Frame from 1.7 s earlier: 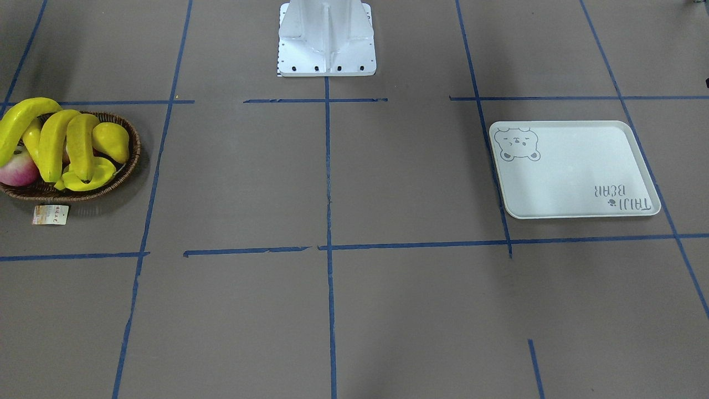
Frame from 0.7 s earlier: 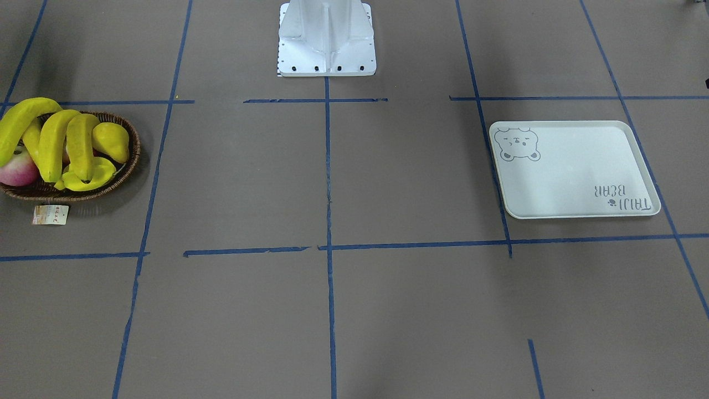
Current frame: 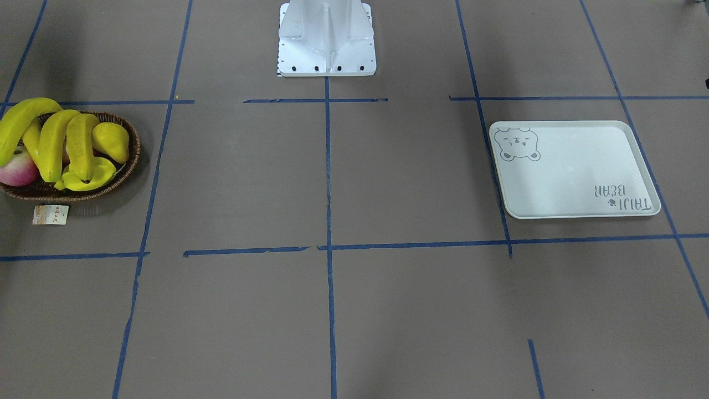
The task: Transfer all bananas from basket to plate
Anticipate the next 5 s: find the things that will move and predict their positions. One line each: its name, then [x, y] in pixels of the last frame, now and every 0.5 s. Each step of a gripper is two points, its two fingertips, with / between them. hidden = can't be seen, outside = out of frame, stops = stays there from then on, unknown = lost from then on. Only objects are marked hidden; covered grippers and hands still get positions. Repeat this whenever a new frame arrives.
yellow banana: [18, 123] [18, 123] [18, 123] [18, 123] [18, 123] [18, 123] [18, 121] [19, 114] [23, 109] [45, 116] [66, 122]
robot's left gripper: outside/[708, 86] outside/[708, 86] outside/[708, 86] outside/[708, 86] outside/[708, 86] outside/[707, 86] outside/[707, 86] outside/[708, 86] outside outside outside
robot's right gripper: outside outside outside [27, 104]/outside [47, 112]/[9, 102] [46, 112]/[12, 102] [44, 112]/[24, 106] [43, 111]/[27, 107] [41, 92]/[23, 89] [41, 80]/[24, 80] [78, 102]/[62, 105]

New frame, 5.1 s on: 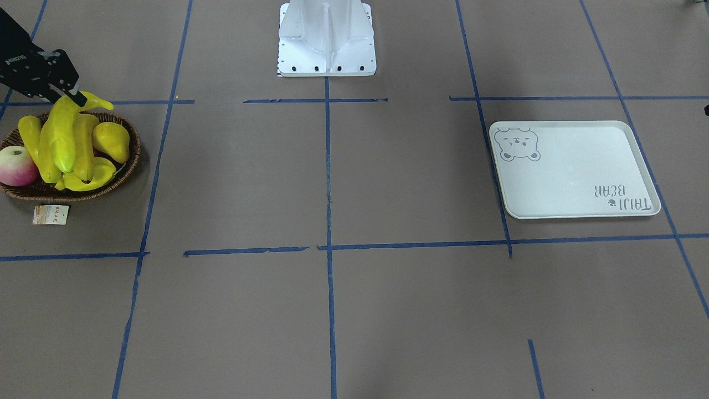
yellow banana: [69, 123] [137, 130] [199, 132] [246, 127] [293, 122] [312, 118] [324, 115] [330, 113] [332, 114] [335, 116] [338, 120]
robot's left gripper: outside/[706, 115] [670, 148]/[631, 131] [569, 146]/[534, 134] [476, 130]/[441, 120] [408, 129]/[369, 120] [369, 129]/[329, 121] [353, 133]/[315, 126] [344, 133]/[311, 129] [333, 133]/[318, 131] stops
robot's right gripper: [85, 105]/[69, 109] [156, 115]/[142, 120] [218, 112]/[204, 118] [277, 109]/[261, 114] [311, 100]/[295, 105] [328, 95]/[312, 101] [334, 92]/[318, 98] [336, 91]/[320, 97] [336, 91]/[320, 97] [339, 89]/[315, 98] [344, 81]/[306, 96]

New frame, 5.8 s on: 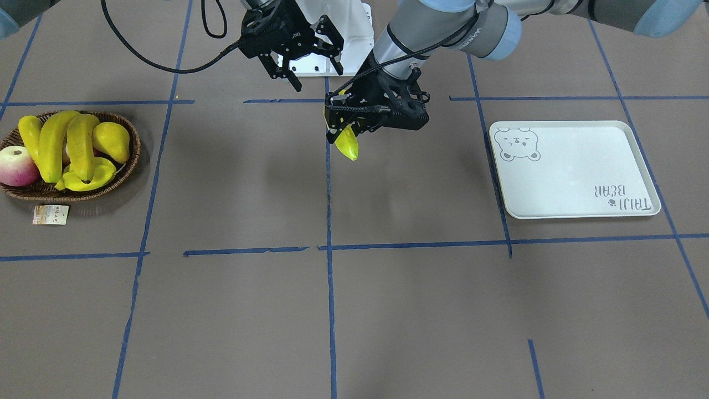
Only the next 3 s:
yellow banana: [342, 125] [425, 132] [496, 138] [545, 141] [595, 143] [633, 148] [634, 163]
robot's left gripper: [361, 157]/[346, 156] [431, 173]/[417, 175] [515, 153]/[500, 159] [608, 141]/[593, 148] [638, 142]/[626, 149] [645, 164]/[635, 171] [645, 179]/[636, 185]
robot's right gripper: [331, 67]/[291, 82] [300, 82]/[258, 91] [248, 99]/[204, 107] [160, 110]/[112, 120] [88, 107]/[37, 120] [78, 106]/[26, 119] [78, 106]/[27, 119]

